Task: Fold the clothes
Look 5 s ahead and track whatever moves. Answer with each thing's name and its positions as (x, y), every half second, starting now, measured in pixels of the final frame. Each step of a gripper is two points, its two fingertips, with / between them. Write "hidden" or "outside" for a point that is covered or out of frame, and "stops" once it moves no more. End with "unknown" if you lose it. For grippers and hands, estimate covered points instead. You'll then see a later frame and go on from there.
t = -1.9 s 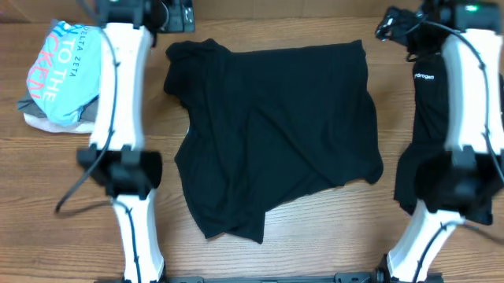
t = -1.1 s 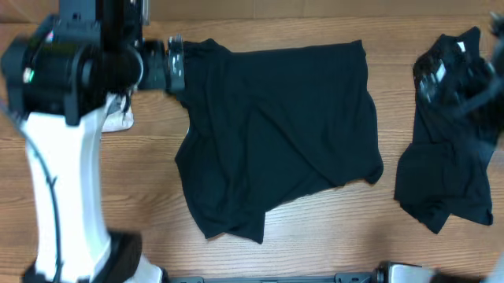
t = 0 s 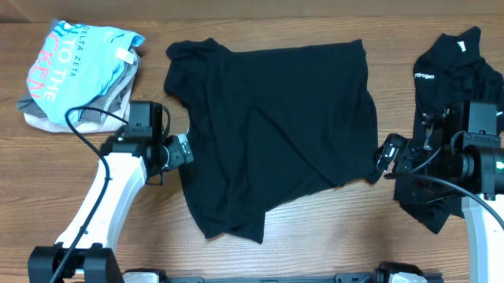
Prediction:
black t-shirt: (268, 129) (268, 129) (267, 129) (256, 130) (241, 131) (241, 131) (241, 131) (241, 131) (241, 131) (243, 135) (243, 135)
robot's left gripper: (152, 168)/(185, 154) (164, 167)/(190, 160) (175, 157)/(181, 155) (160, 165)/(160, 165) (114, 176)/(144, 155) (124, 129)/(159, 114) (148, 108)/(187, 102) (148, 107)/(186, 102) (148, 107)/(186, 102) (148, 109)/(186, 103) (150, 131)/(188, 124)
robot's right gripper: (374, 156)/(414, 175) (374, 156)/(414, 174) (374, 153)/(414, 171) (374, 153)/(414, 171) (374, 155)/(414, 173) (360, 174)/(389, 193) (353, 186)/(365, 195) (350, 181)/(363, 192) (355, 185)/(356, 185) (380, 169)/(386, 174) (383, 169)/(404, 182)

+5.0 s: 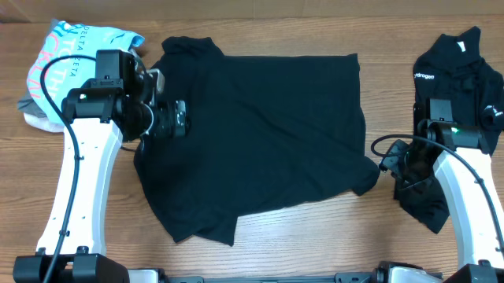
black t-shirt: (243, 135) (243, 135) (243, 135) (243, 135) (243, 135) (244, 135) (249, 127) stops
robot's left gripper: (150, 131)/(188, 124) (197, 193)/(239, 198) (195, 243)/(234, 237) (189, 249)/(209, 235) (198, 232)/(210, 224) (199, 219)/(200, 219) (192, 165)/(193, 164) (197, 166)/(197, 166) (183, 135)/(221, 126) (200, 157)/(213, 157) (184, 168)/(193, 168)
robot's right gripper: (383, 169)/(404, 182) (374, 164)/(397, 178) (373, 160)/(396, 174) (372, 159)/(395, 174) stops

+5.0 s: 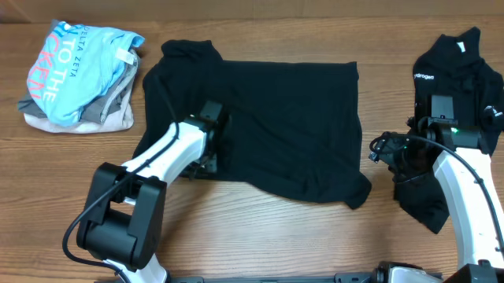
robot's left gripper: (184, 168)/(193, 168) (178, 131)/(193, 131) (172, 139)/(199, 142) (184, 139)/(208, 141) (179, 144)/(202, 153) (179, 137)/(197, 143) (183, 140)/(194, 144) (184, 143)/(184, 143) (177, 115)/(177, 115) (165, 79)/(165, 79) (165, 80)/(165, 80)
robot's right gripper: (371, 156)/(396, 172) (371, 155)/(396, 171) (371, 156)/(396, 171) (370, 157)/(395, 173) (370, 157)/(395, 172) (370, 157)/(395, 173) (370, 157)/(395, 173) (370, 158)/(395, 173) (359, 176)/(383, 191) (332, 187)/(356, 199) (328, 204)/(343, 213)

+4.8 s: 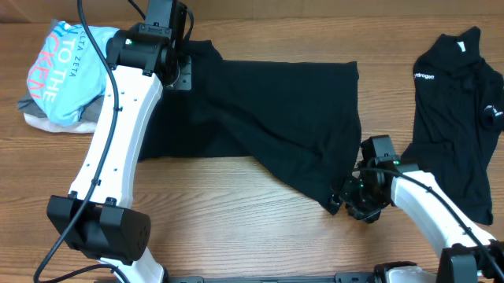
black t-shirt: (254, 116) (254, 116) (254, 116) (258, 122) (261, 130) stops
robot's left gripper: (165, 79)/(165, 79) (165, 80)/(165, 80) (167, 89)/(168, 89) (154, 124)/(155, 124) (161, 143)/(161, 143) (159, 142)/(159, 142) (159, 135)/(159, 135) stops
robot's right gripper: (330, 203)/(349, 214) (329, 204)/(341, 212) (334, 213)/(334, 214) (375, 195)/(376, 195) (385, 179)/(385, 179) (382, 168)/(382, 168) (369, 142)/(370, 142) (354, 139)/(379, 150) (357, 134)/(378, 142) (354, 142)/(371, 147) (365, 155)/(365, 155)

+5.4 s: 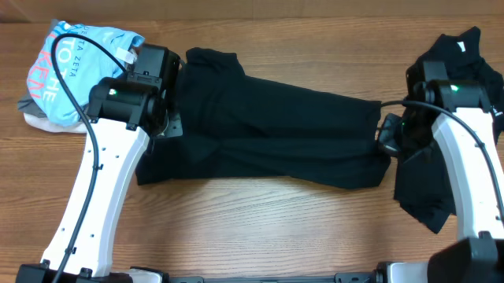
robot's left gripper: (152, 129)/(153, 129) (139, 140)/(139, 140) (148, 143)/(148, 142) (167, 119)/(167, 119) (164, 124)/(188, 119) (166, 72)/(208, 69) (184, 43)/(219, 41) (191, 54)/(221, 55) (206, 55)/(206, 55) (193, 52)/(193, 52) (191, 53)/(191, 53)
robot's right gripper: (388, 154)/(389, 154) (404, 179)/(405, 179) (398, 163)/(398, 163) (382, 136)/(382, 137) (367, 137)/(381, 143) (365, 107)/(399, 121) (368, 96)/(406, 110) (368, 97)/(405, 111) (369, 94)/(405, 107) (356, 85)/(386, 95) (348, 96)/(374, 104)

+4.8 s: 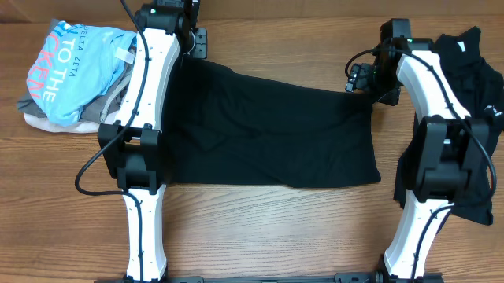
black t-shirt: (258, 130) (258, 130) (258, 126) (260, 131) (263, 139) (263, 147) (263, 149) (260, 149) (259, 149) (258, 149) (276, 152)
robot's left gripper: (191, 53)/(191, 53) (191, 53)/(191, 53) (191, 50)/(191, 50) (185, 75)/(185, 75) (182, 91)/(182, 91) (188, 124)/(189, 124) (179, 153)/(180, 153) (162, 144)/(184, 146) (146, 99)/(180, 98) stops
robot's right gripper: (349, 90)/(377, 99) (358, 94)/(369, 98) (364, 95)/(364, 95) (370, 90)/(370, 90) (382, 92)/(382, 92) (373, 139)/(373, 139) (371, 145)/(372, 146) (364, 140)/(380, 145) (351, 148)/(383, 159) (368, 154)/(370, 155) (392, 153)/(392, 153)

